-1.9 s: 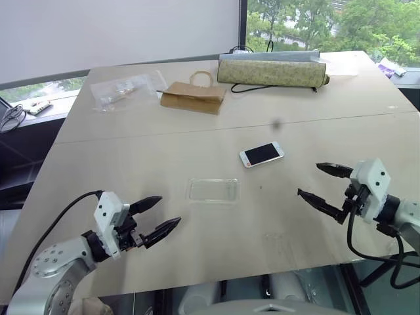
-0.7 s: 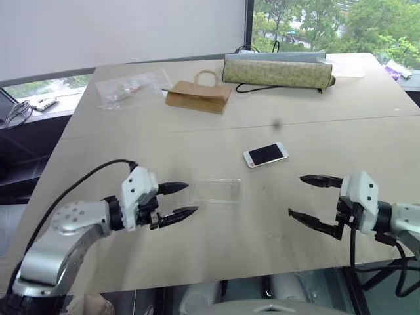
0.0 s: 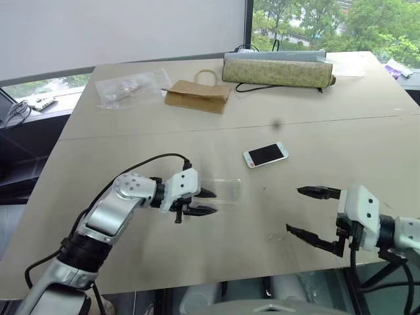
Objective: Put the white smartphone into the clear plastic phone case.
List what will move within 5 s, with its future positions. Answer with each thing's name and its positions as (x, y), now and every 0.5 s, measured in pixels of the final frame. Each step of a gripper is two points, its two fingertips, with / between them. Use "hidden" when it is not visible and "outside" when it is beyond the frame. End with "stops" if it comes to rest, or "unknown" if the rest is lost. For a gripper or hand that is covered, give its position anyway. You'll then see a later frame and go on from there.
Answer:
white smartphone: (266, 155) (264, 155) (265, 155) (266, 155) (262, 154) (260, 154) (258, 154) (254, 154) stops
clear plastic phone case: (216, 190) (215, 190) (223, 195) (226, 198) (223, 198) (222, 199) (221, 200) (218, 201) stops
left gripper: (217, 196)/(218, 211) (217, 199)/(217, 203) (226, 203)/(226, 207) (231, 207)/(232, 211) (222, 190)/(227, 213) (202, 183)/(215, 208) (189, 185)/(207, 210) (186, 189)/(204, 216) (186, 192)/(204, 219) (189, 189)/(208, 214) (191, 187)/(209, 212)
right gripper: (297, 190)/(286, 226) (296, 195)/(285, 232) (297, 197)/(287, 235) (301, 198)/(291, 236) (291, 164)/(282, 197) (281, 144)/(278, 172) (265, 137)/(267, 162) (258, 138)/(261, 162) (253, 148)/(256, 168) (259, 141)/(258, 162) (261, 137)/(250, 155)

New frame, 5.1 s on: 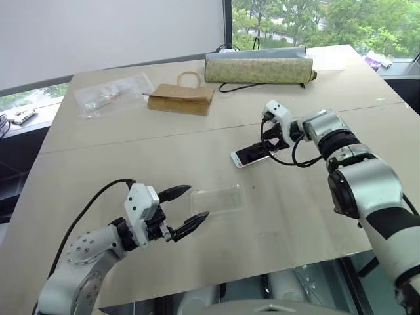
white smartphone: (253, 154) (253, 157) (250, 159) (248, 158) (239, 162) (224, 175) (218, 178) (212, 179) (209, 179) (203, 171) (207, 172)
left gripper: (191, 186)/(209, 212) (191, 184)/(210, 209) (193, 182)/(208, 210) (189, 182)/(205, 211) (177, 192)/(192, 221) (163, 196)/(177, 226) (166, 195)/(180, 227) (166, 197)/(182, 228) (165, 200)/(181, 231) (167, 200)/(183, 230) (169, 199)/(185, 229)
right gripper: (261, 137)/(248, 154) (262, 146)/(258, 166) (257, 150)/(256, 169) (256, 149)/(254, 169) (248, 152)/(246, 173) (229, 163)/(230, 182) (229, 156)/(234, 181) (223, 156)/(230, 180) (213, 161)/(217, 186) (209, 167)/(211, 177) (213, 164)/(215, 179)

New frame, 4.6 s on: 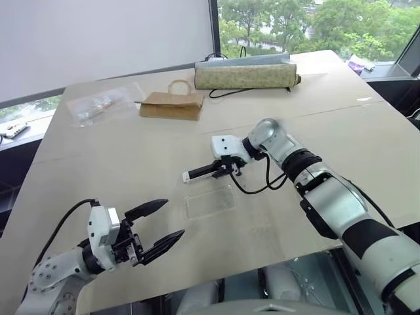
white smartphone: (205, 170) (207, 172) (208, 174) (209, 175) (210, 173) (218, 176) (219, 199) (222, 198) stops
right gripper: (212, 165)/(213, 176) (213, 163)/(215, 179) (213, 161)/(216, 182) (214, 160)/(217, 184) (216, 161)/(218, 183) (225, 163)/(227, 187) (224, 184)/(229, 209) (229, 183)/(234, 206) (230, 178)/(233, 202) (221, 164)/(223, 184) (230, 165)/(232, 168)

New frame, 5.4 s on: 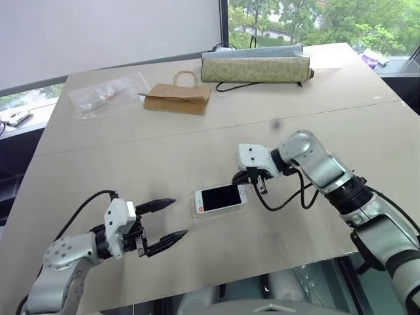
white smartphone: (221, 198) (222, 198) (220, 203) (220, 203) (221, 203) (222, 202) (225, 196) (227, 196) (227, 198) (229, 200) (230, 201)
left gripper: (176, 200)/(188, 230) (178, 201)/(190, 232) (177, 203)/(188, 233) (178, 209)/(184, 227) (182, 213)/(183, 219) (183, 214)/(184, 217) (184, 213)/(184, 216) (187, 211)/(188, 214) (192, 209)/(192, 212) (194, 208)/(194, 211) (195, 207)/(196, 210)
right gripper: (232, 180)/(233, 183) (217, 173)/(219, 177) (215, 186)/(217, 189) (221, 170)/(222, 173) (229, 192)/(230, 196) (235, 211)/(237, 215) (244, 205)/(246, 209) (215, 171)/(216, 175) (222, 182)/(223, 185) (226, 171)/(227, 174) (227, 177)/(228, 181)

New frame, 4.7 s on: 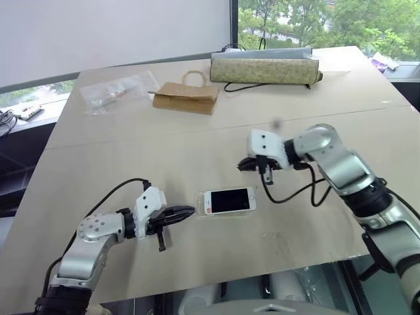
right gripper: (238, 166)/(239, 169) (219, 185)/(221, 189) (213, 196)/(214, 199) (215, 197)/(216, 200) (220, 192)/(221, 195) (228, 185)/(229, 189) (244, 180)/(245, 183) (265, 190)/(267, 193) (262, 201)/(263, 205) (259, 205)/(260, 208) (258, 205)/(259, 209)

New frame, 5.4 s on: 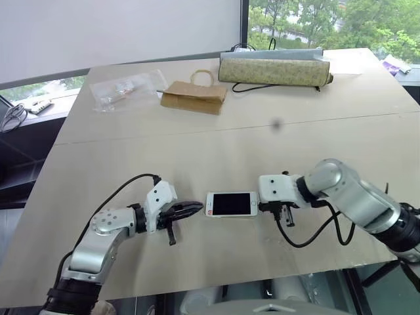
white smartphone: (232, 204) (231, 204) (231, 204) (230, 204) (227, 203) (224, 203) stops
clear plastic phone case: (230, 205) (230, 205) (230, 205) (229, 204) (227, 204) (224, 204) stops
left gripper: (203, 203)/(203, 207) (202, 204)/(203, 207) (202, 203)/(203, 207) (201, 204)/(202, 207) (199, 205)/(200, 208) (197, 205)/(197, 208) (194, 205)/(195, 208) (195, 201)/(196, 204) (207, 198)/(208, 201) (216, 198)/(217, 202) (213, 201)/(214, 205)
right gripper: (258, 205)/(259, 209) (262, 199)/(263, 203) (256, 202)/(258, 205) (256, 201)/(258, 205) (253, 200)/(254, 203) (249, 199)/(251, 202) (246, 199)/(247, 202) (242, 197)/(244, 201) (247, 194)/(248, 197) (251, 193)/(251, 196) (248, 195)/(249, 199)

